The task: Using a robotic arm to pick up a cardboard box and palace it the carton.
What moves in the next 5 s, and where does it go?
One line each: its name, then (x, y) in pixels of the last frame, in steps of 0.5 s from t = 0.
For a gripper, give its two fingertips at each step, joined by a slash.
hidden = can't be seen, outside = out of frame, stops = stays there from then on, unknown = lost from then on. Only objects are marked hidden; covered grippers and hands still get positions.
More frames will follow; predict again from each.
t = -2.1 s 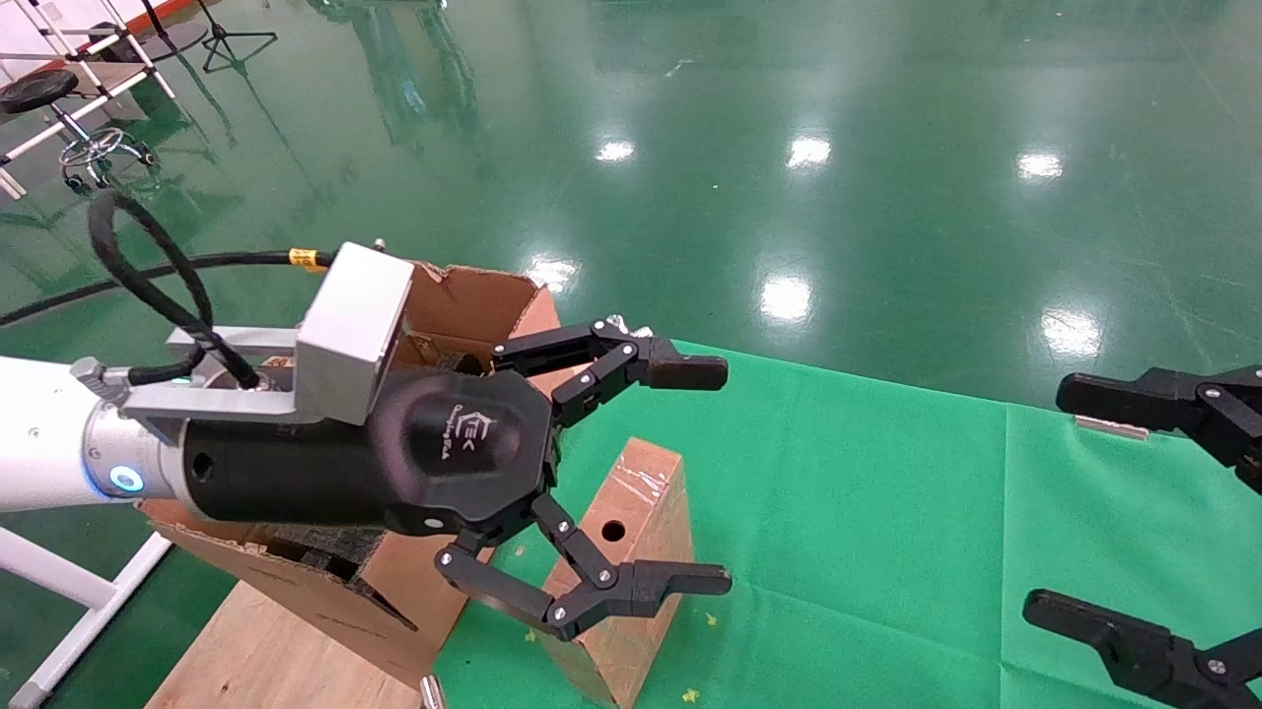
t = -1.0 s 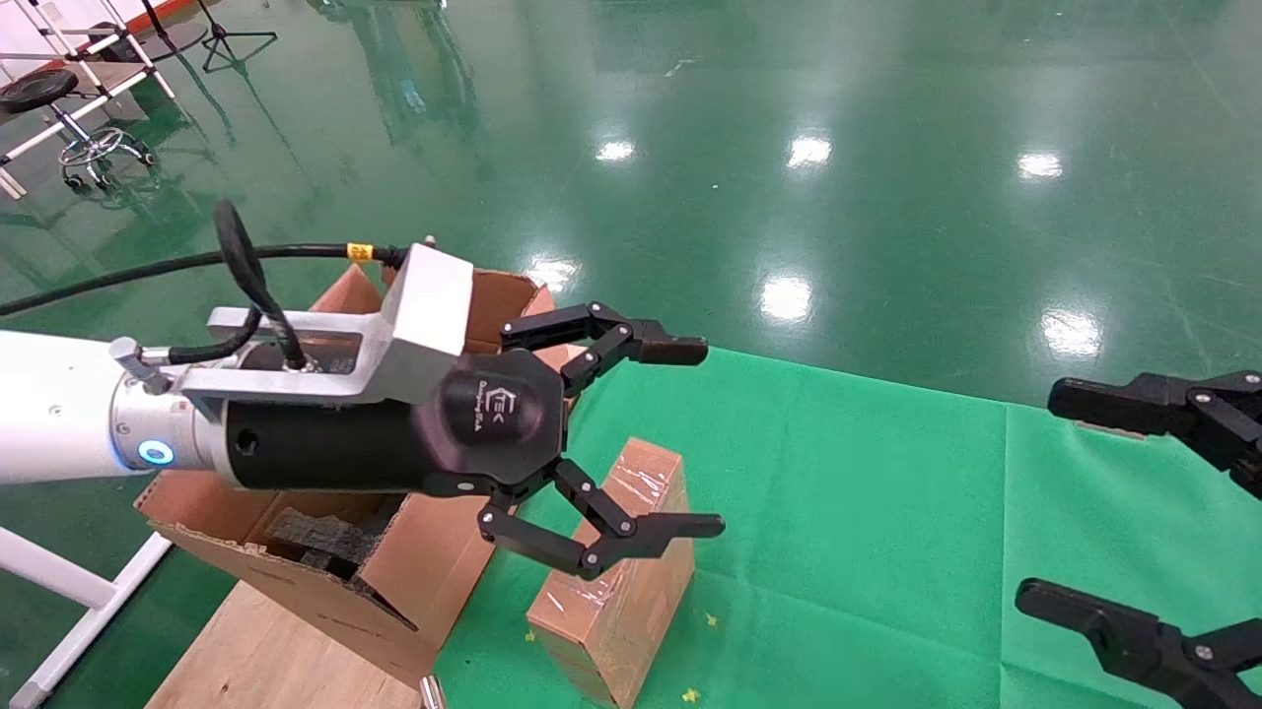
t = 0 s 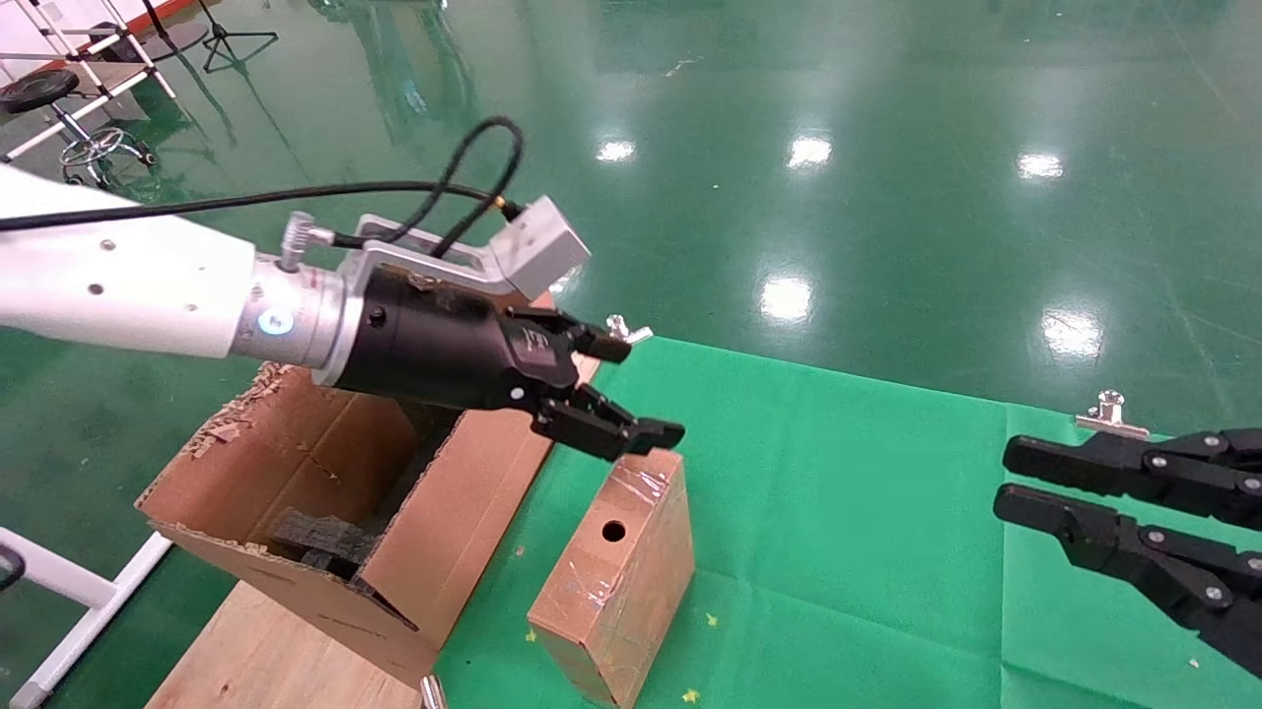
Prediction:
small taped cardboard box: (615, 573) (615, 573) (621, 575) (609, 579) (611, 579) (610, 582) (631, 487) (521, 431) (375, 392) (285, 374) (302, 411)
robot's left gripper: (659, 454)/(628, 378) (641, 514)/(604, 445) (639, 606)/(610, 524) (619, 616)/(597, 530) (620, 613)/(599, 532) (621, 598)/(605, 539) (612, 473)/(605, 446) (425, 252)/(416, 236) (298, 319)/(286, 308) (272, 350)/(257, 342) (295, 391)/(283, 385)
robot's right gripper: (1180, 577)/(1191, 519) (1180, 553)/(1183, 539) (1180, 551)/(1182, 540) (1181, 551)/(1182, 540) (1180, 562)/(1186, 530) (1187, 606)/(1206, 498) (1216, 664)/(1244, 470) (1231, 686)/(1260, 462) stops

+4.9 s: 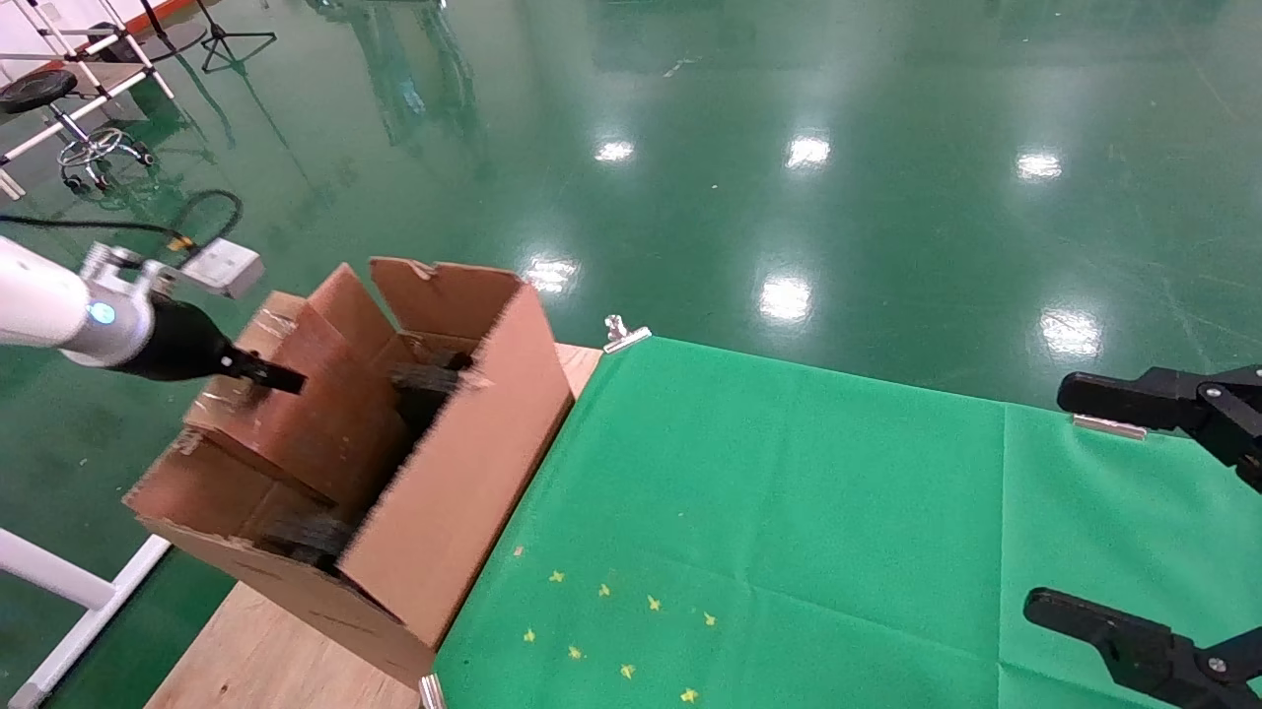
small taped cardboard box: (296, 404) (325, 441) (330, 444) (344, 451) (375, 476) (387, 486) (387, 486) (387, 486) (387, 486) (387, 486) hidden
robot's left gripper: (286, 381)/(274, 374) (322, 426)/(311, 419) (333, 436)/(322, 429) (334, 438)/(313, 424) (369, 384)/(332, 357) (382, 327)/(338, 284) (457, 343)/(419, 295) (567, 373)/(537, 315) (648, 418)/(627, 336) (693, 512)/(689, 377) (689, 620)/(704, 428)

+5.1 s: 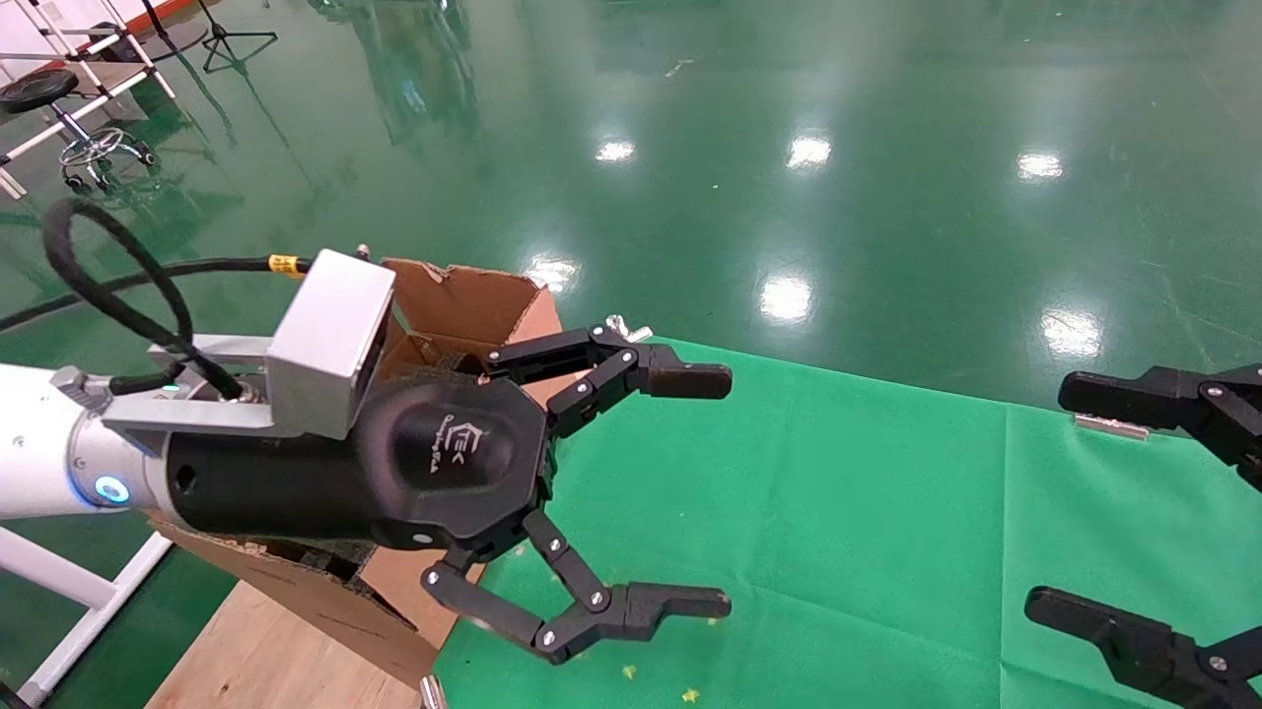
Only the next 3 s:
robot's left gripper: (689, 620)/(704, 428) (692, 600)/(703, 418) stops

